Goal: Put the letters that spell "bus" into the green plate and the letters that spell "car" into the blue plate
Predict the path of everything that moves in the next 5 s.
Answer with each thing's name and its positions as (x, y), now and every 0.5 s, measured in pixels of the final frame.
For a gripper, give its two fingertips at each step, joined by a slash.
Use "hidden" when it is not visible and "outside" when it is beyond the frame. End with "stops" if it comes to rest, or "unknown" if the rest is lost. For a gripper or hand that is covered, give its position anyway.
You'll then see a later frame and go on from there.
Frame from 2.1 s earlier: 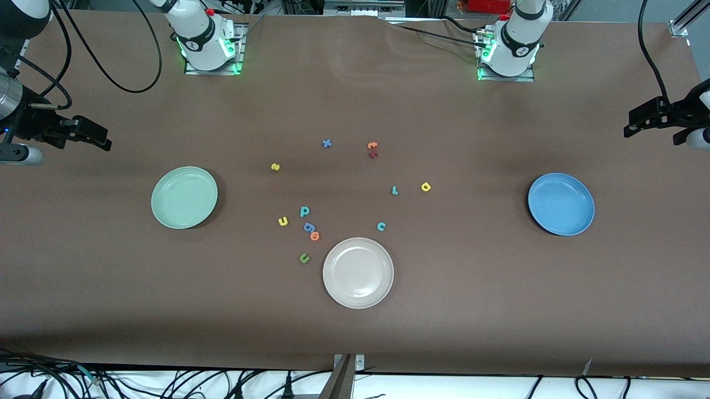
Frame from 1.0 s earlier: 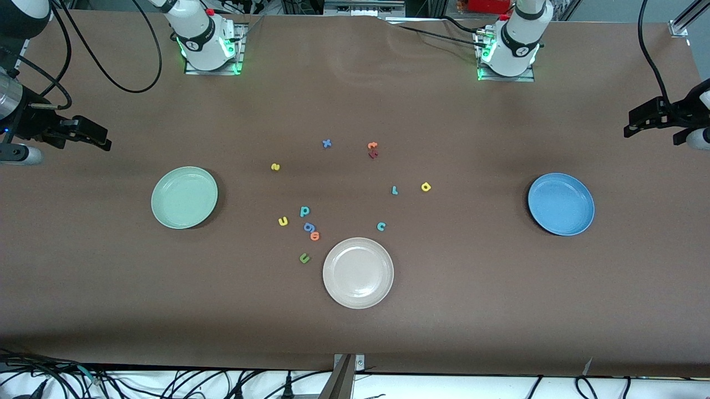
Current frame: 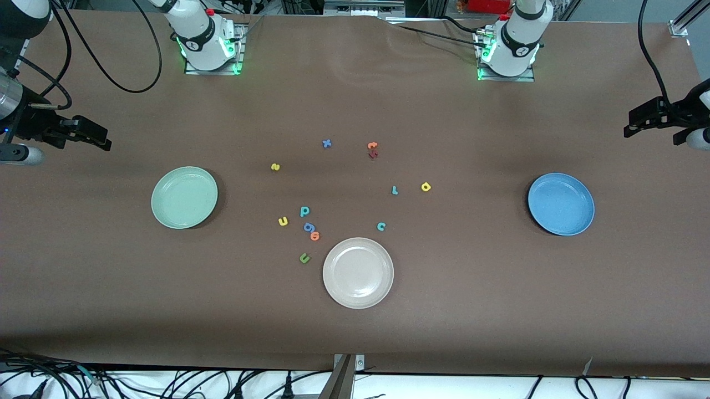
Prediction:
robot's right gripper: (66, 145)/(108, 147) (66, 145)/(108, 147) (66, 145)/(108, 147) (66, 145)/(108, 147) (66, 145)/(108, 147) (66, 145)/(108, 147) (66, 145)/(108, 147) (66, 145)/(108, 147) (71, 145)/(113, 146) (105, 158)/(145, 157) (188, 169)/(224, 168)

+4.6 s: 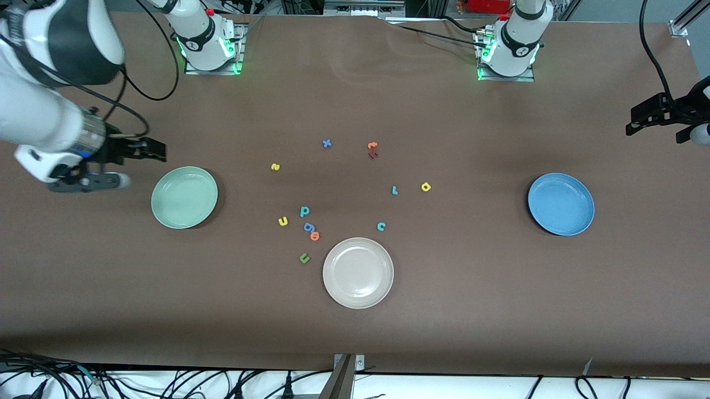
yellow letter s: (275, 167) (275, 167) (275, 167) (275, 167) (275, 167) (275, 167) (268, 169) (259, 172) (238, 179) (199, 190) hidden
robot's left gripper: (628, 131)/(674, 138) (629, 131)/(675, 137) (600, 132)/(643, 141) (531, 137)/(572, 145) (472, 175)/(507, 183) (443, 175)/(473, 184) (430, 184)/(458, 194) (434, 185)/(453, 208) (424, 174)/(437, 197) (417, 168)/(428, 191) (422, 171)/(433, 194)
robot's right gripper: (122, 161)/(161, 158) (203, 171)/(238, 172) (231, 166)/(262, 170) (250, 161)/(279, 164) (260, 160)/(281, 162) (265, 162)/(284, 164) (269, 166)/(285, 167) (273, 168)/(280, 168) (234, 178)/(242, 177) (184, 190)/(195, 188) (193, 191)/(218, 188)

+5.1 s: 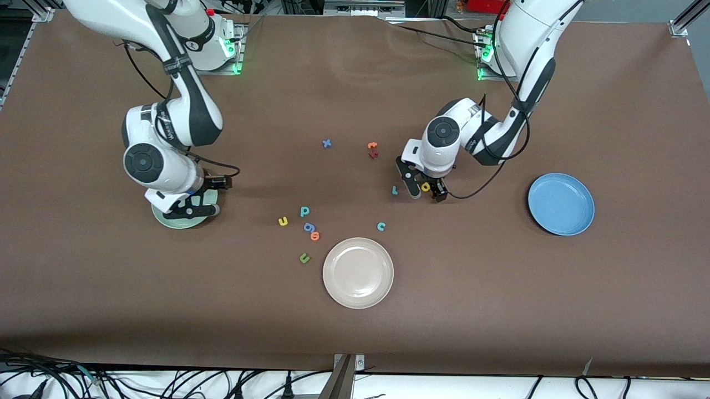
yellow letter u: (283, 222) (283, 222) (283, 222) (283, 222) (283, 222) (283, 222) (283, 222) (280, 222) hidden hidden (183, 188)
yellow letter a: (426, 187) (426, 187) (426, 187) (426, 187) (466, 195) (498, 202) hidden hidden hidden (565, 204) hidden
robot's left gripper: (424, 174)/(435, 196) (425, 179)/(436, 201) (424, 182)/(433, 200) (427, 190)/(431, 198) (449, 203)/(454, 210) (508, 200)/(515, 206) (555, 195)/(564, 200) (574, 191)/(583, 195) (567, 195)/(575, 198) (565, 197)/(579, 201) (554, 197)/(571, 202)
robot's right gripper: (200, 189)/(225, 187) (233, 182)/(260, 180) (262, 205)/(288, 200) (278, 219)/(298, 213) (265, 226)/(285, 220) (272, 223)/(289, 218) (275, 222)/(287, 218) (277, 222)/(284, 219) (236, 218)/(244, 215) (184, 192)/(192, 190) (164, 185)/(183, 180)

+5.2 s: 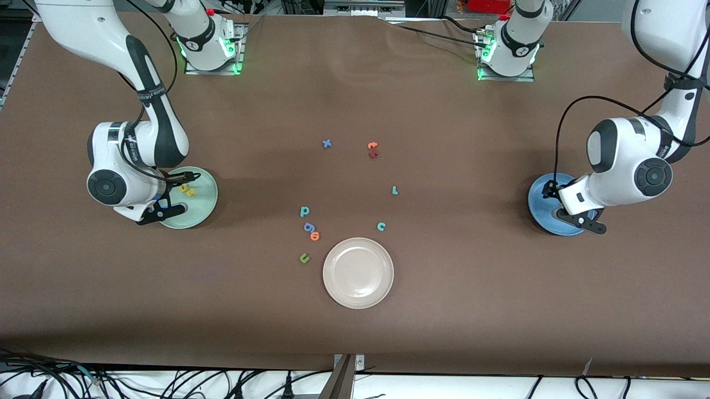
teal letter b: (304, 211) (304, 211) (304, 211) (304, 211) (304, 211) (304, 211) (300, 212) (266, 212) (221, 209) hidden hidden
robot's left gripper: (545, 195)/(563, 202) (505, 189)/(525, 193) (447, 182)/(467, 181) (404, 186)/(425, 180) (397, 186)/(418, 179) (392, 186)/(413, 182) (392, 187)/(413, 186) (384, 188)/(405, 189) (386, 188)/(400, 189) (391, 189)/(397, 190) (403, 195)/(406, 196)
robot's right gripper: (161, 186)/(187, 179) (210, 197)/(240, 186) (274, 203)/(299, 201) (293, 207)/(310, 207) (297, 210)/(312, 210) (302, 211)/(310, 211) (299, 212)/(307, 212) (265, 210)/(273, 209) (201, 202)/(210, 200) (182, 196)/(199, 192) (171, 206)/(203, 197)

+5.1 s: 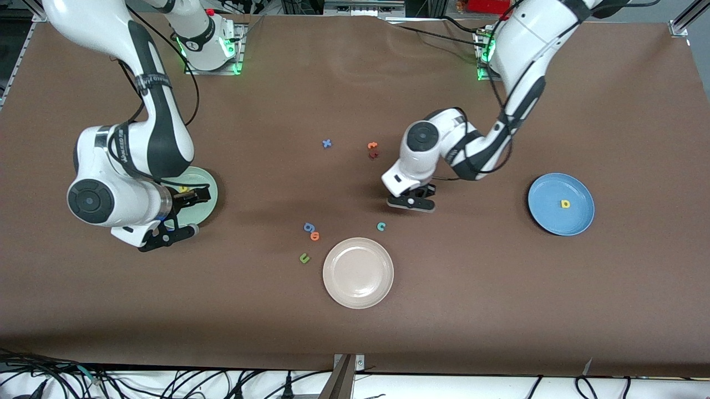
robot's left gripper: (408, 197)/(411, 197) (470, 201)/(473, 203) (530, 202)/(533, 204) (545, 196)/(550, 199) (542, 195)/(555, 203) (512, 185)/(537, 201) (450, 184)/(477, 194) (406, 199)/(433, 210) (394, 215)/(420, 227) (383, 218)/(409, 229) (374, 219)/(399, 228)
robot's right gripper: (171, 208)/(203, 198) (144, 198)/(182, 185) (112, 156)/(154, 142) (66, 150)/(111, 140) (89, 142)/(132, 131) (55, 128)/(99, 123) (42, 134)/(87, 129) (61, 142)/(106, 134) stops

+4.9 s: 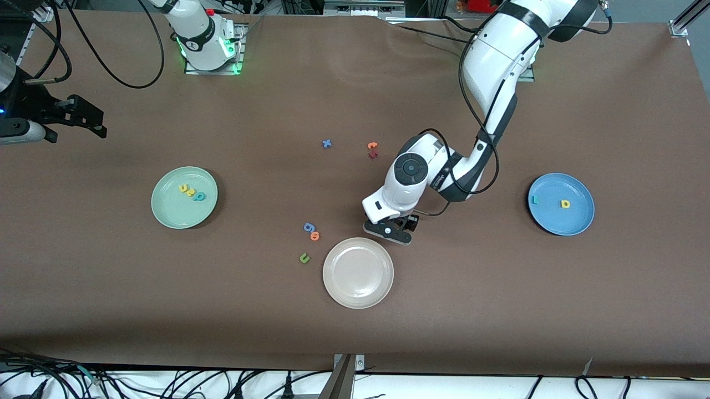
robot's left gripper: (375, 219)/(400, 228) (375, 221)/(397, 228) (376, 224)/(396, 231) (374, 225)/(394, 232) (378, 228)/(389, 232) (381, 230)/(387, 232) (393, 238)/(399, 240) (444, 244)/(451, 248) (503, 231)/(509, 236) (550, 215)/(556, 221) (557, 203)/(566, 212)

